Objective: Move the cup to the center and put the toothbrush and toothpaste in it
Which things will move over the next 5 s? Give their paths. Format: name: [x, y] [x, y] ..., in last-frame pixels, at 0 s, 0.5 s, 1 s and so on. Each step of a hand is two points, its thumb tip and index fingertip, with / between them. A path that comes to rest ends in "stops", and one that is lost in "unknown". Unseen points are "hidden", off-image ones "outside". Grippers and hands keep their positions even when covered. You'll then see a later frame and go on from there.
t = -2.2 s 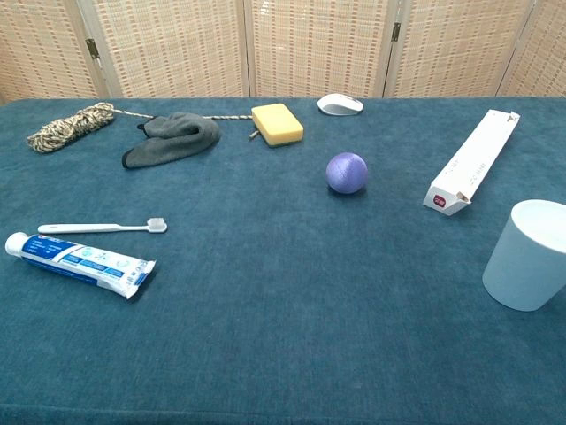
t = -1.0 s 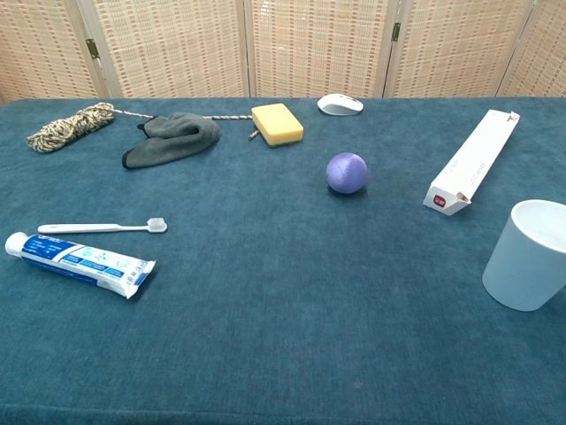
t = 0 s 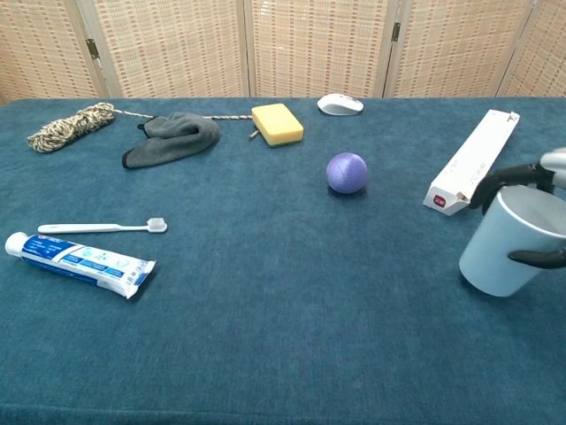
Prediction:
light blue cup with handle: [515, 239] [397, 193] [300, 186] [277, 183] [268, 182] [256, 186] stops
left robot hand: outside outside outside outside outside outside [0, 173]/[8, 139] [62, 196]/[74, 167] [91, 216]/[101, 193] [107, 235]/[112, 216] [111, 236]/[111, 222]
right robot hand: [509, 256]/[471, 206] [385, 204]/[356, 162] [279, 193]/[266, 160] [254, 191]/[247, 160] [254, 188]/[233, 127] [294, 157]/[263, 82] [424, 140]/[384, 50] [544, 134]/[531, 43] outside outside outside

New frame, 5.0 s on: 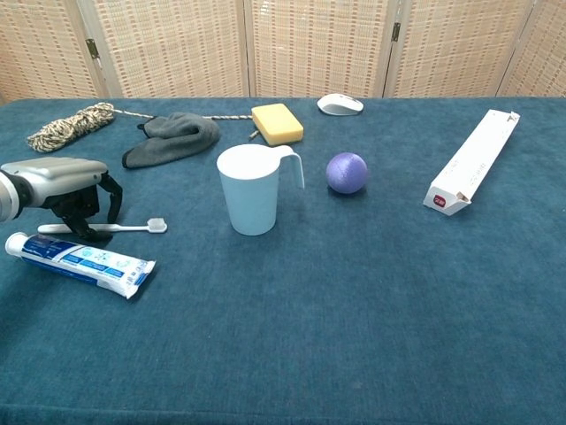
white toothbrush: [103, 228] [103, 228] [110, 190] [146, 115] [207, 70] [263, 59] [283, 73] [274, 97] [274, 160] stops
left robot hand: [111, 236]/[111, 222] [111, 233]/[111, 222] [114, 194]/[114, 184] [148, 120]/[146, 109] [209, 74]/[204, 64] [266, 61]/[258, 53] [287, 76]/[279, 70] [275, 102]/[272, 93] [239, 105]/[251, 74] [150, 154]/[178, 127] [97, 243]/[145, 205]

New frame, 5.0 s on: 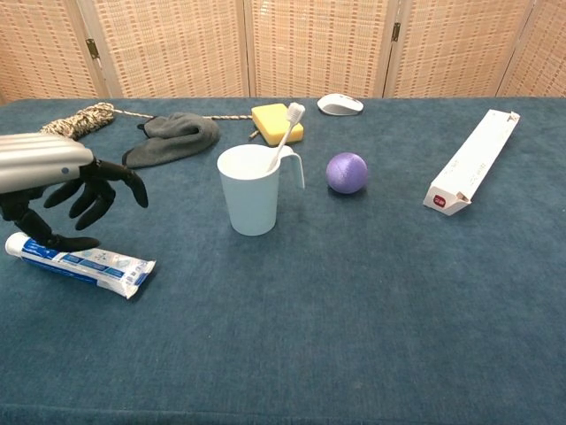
white toothbrush: [274, 160] [274, 160] [274, 160] [274, 160] [274, 160] [274, 160] [274, 160] [274, 160] [274, 160] [269, 159] [260, 157]
blue and white toothpaste tube: [83, 263] [83, 263] [84, 263] [84, 258] [90, 214] [105, 158] [153, 93] [207, 58] [238, 86] [236, 129] [234, 152]
left robot hand: [97, 243]/[145, 205] [84, 272]/[135, 233] [76, 278]/[118, 247] [88, 270]/[113, 243] [92, 221]/[107, 183] [96, 162]/[109, 123] [139, 76]/[142, 49] [195, 30]/[188, 0] [235, 70]/[224, 24] [234, 125]/[235, 69] [199, 145]/[211, 66]

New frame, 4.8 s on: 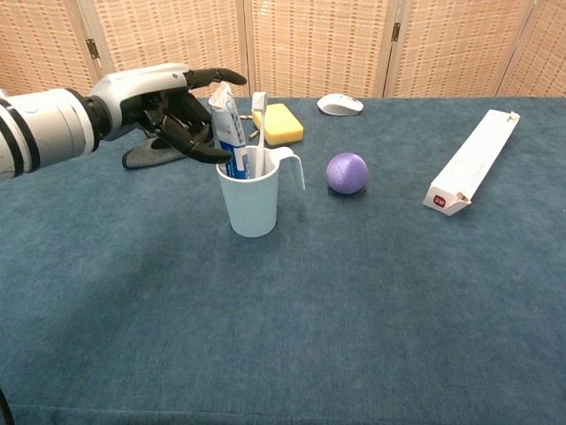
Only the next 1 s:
left robot hand: [230, 157]/[245, 81] [153, 128]/[160, 43] outside

